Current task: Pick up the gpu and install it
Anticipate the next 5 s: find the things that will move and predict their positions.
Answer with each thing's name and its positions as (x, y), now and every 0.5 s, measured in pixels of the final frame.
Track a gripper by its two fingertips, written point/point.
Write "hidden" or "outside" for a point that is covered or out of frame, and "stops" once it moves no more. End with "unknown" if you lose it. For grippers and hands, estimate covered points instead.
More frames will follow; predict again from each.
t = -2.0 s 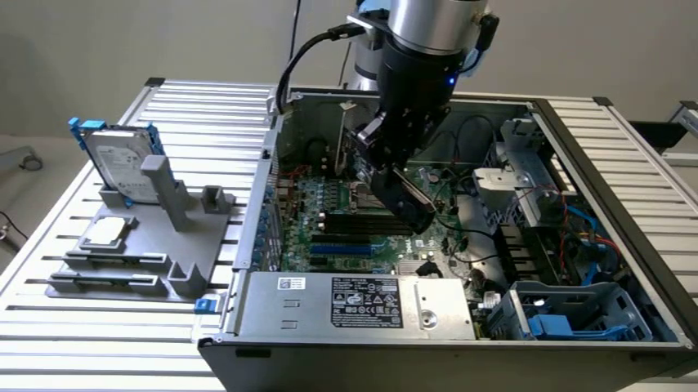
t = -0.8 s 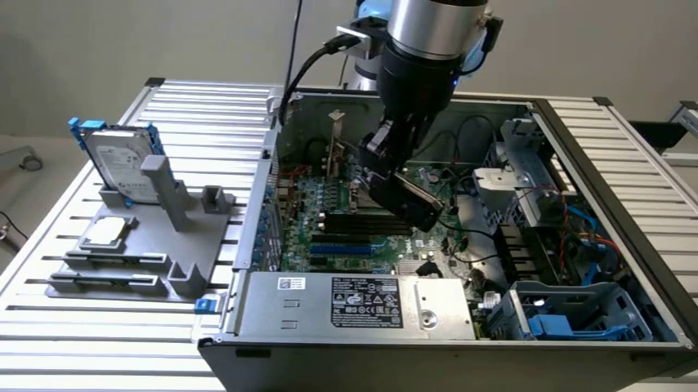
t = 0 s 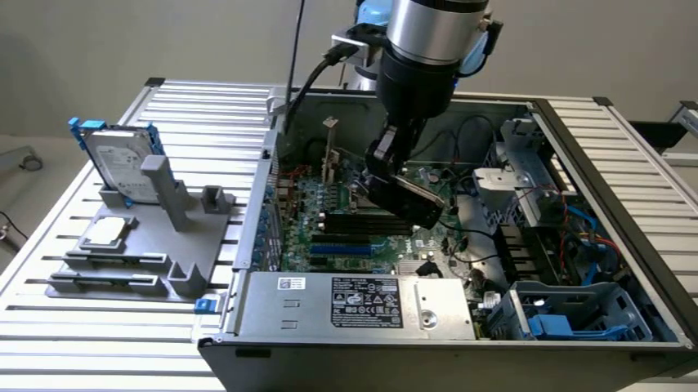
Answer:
black graphics card: (385, 186) (385, 189) (385, 190) (385, 192) (384, 195) (381, 199) (378, 203) (374, 204) (369, 206) (362, 209) (357, 211)
gripper: (388, 180)/(383, 188) (388, 182)/(384, 190) (388, 185)/(385, 194) (387, 188)/(385, 197) (387, 188)/(386, 197) (385, 191)/(384, 200) (381, 195)/(380, 204) (378, 198)/(378, 207) (374, 199)/(374, 209) (361, 201)/(361, 210) (359, 204)/(359, 213)

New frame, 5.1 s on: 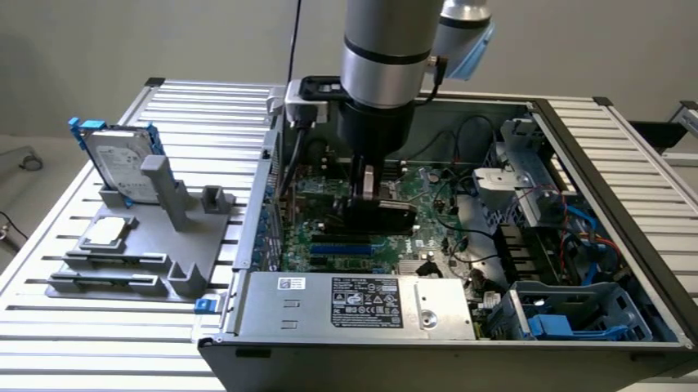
black graphics card: (357, 211) (353, 212) (350, 213) (349, 215) (347, 216) (347, 218) (346, 219) (345, 220) (344, 221) stops
gripper: (359, 204)/(359, 214) (357, 206)/(357, 215) (353, 208)/(353, 218) (351, 210)/(351, 220) (351, 213)/(352, 222) (351, 213)/(351, 223) (351, 213)/(351, 223) (350, 214)/(351, 224) (348, 215)/(349, 225) stops

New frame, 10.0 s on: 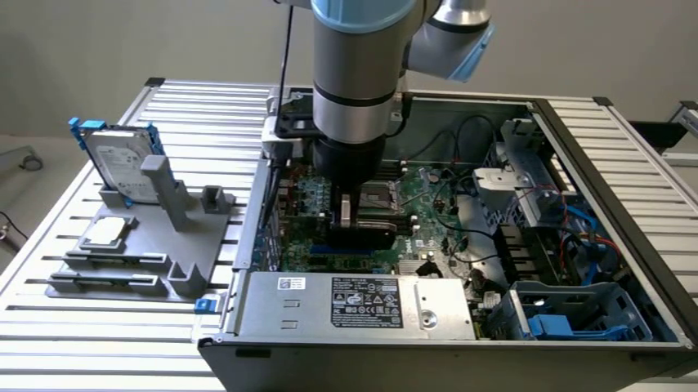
gripper: (342, 225)/(342, 235) (342, 226)/(342, 236) (342, 227)/(342, 237) (341, 228)/(342, 238) (341, 229)/(341, 239) (341, 230)/(341, 240) (341, 228)/(341, 240) (341, 218)/(342, 240) (342, 209)/(342, 231) (342, 200)/(343, 220) (342, 206)/(342, 214)

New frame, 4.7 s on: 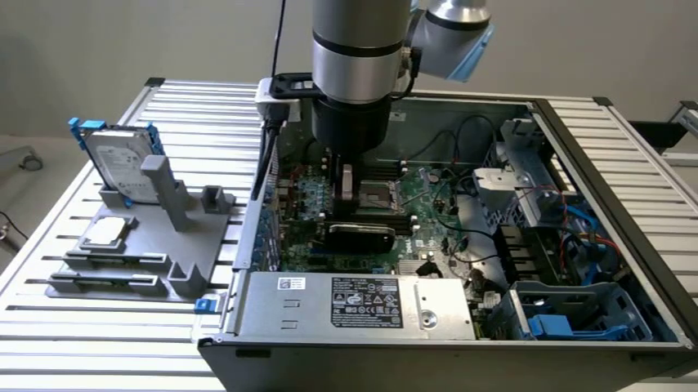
gripper: (342, 201)/(343, 218) (342, 207)/(342, 212) (342, 209)/(342, 210) (342, 209)/(342, 210) (342, 209)/(342, 210) (339, 211)/(339, 211) (338, 213)/(338, 213) (338, 216)/(338, 217) stops

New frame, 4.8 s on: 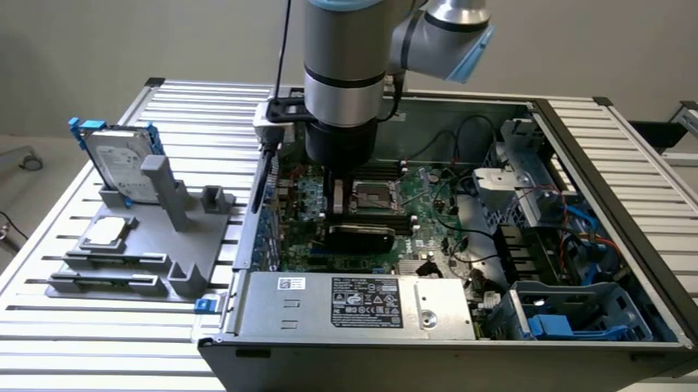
gripper: (336, 219)/(336, 219) (336, 221)/(336, 221) (336, 220)/(336, 220) (335, 214)/(335, 214) (327, 213)/(327, 213) (316, 213)/(316, 213) (309, 212)/(309, 213) (306, 213)/(305, 214) (302, 214)/(302, 215) stops

